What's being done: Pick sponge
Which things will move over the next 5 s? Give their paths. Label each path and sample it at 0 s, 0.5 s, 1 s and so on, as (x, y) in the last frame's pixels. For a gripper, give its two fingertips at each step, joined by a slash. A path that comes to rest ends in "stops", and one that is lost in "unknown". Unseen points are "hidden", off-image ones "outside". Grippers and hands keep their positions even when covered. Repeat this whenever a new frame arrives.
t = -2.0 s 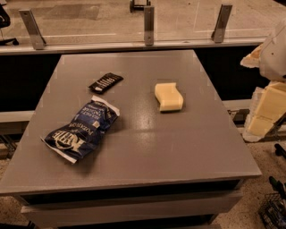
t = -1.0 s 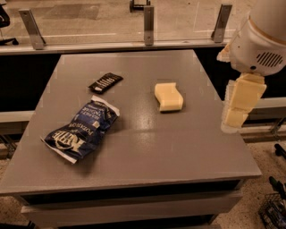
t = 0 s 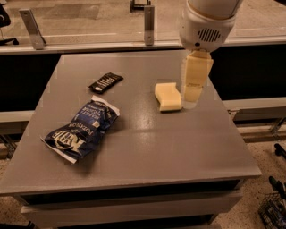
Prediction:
robot gripper: (188, 106)/(184, 40) (182, 92)/(189, 34) (173, 89)/(189, 35) (162, 92)/(185, 41) (151, 95)/(181, 46) (153, 86)/(185, 42) (150, 83)/(184, 42) (152, 84)/(186, 45) (157, 84)/(192, 48) (159, 82)/(198, 47) (157, 79)/(202, 48)

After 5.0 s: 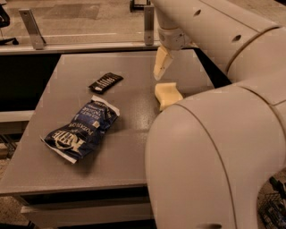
yellow sponge: (169, 97) (169, 97) (169, 97) (166, 108) (165, 112) (163, 111) stops
robot gripper: (157, 79)/(202, 48) (161, 84)/(209, 55) (167, 93)/(215, 65) (164, 107)/(213, 74) (164, 112)/(212, 77) (161, 110)/(209, 75) (159, 109)/(207, 71) (155, 108)/(204, 69) (151, 112)/(200, 73) (147, 119)/(196, 81) (145, 126)/(191, 91)

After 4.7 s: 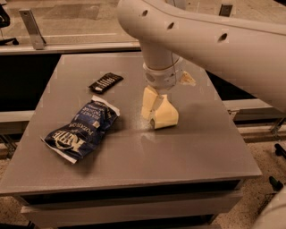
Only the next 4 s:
yellow sponge: (162, 112) (162, 112) (161, 112) (161, 112) (162, 111) (166, 107) (172, 96) (176, 85) (177, 76)
robot gripper: (145, 123)/(194, 84) (145, 127)/(189, 94) (147, 128)/(182, 102) (150, 125)/(176, 105) (154, 120)/(174, 105) (158, 117)/(178, 101) (164, 106)/(185, 89) (168, 97)/(189, 78) (169, 89)/(190, 70)

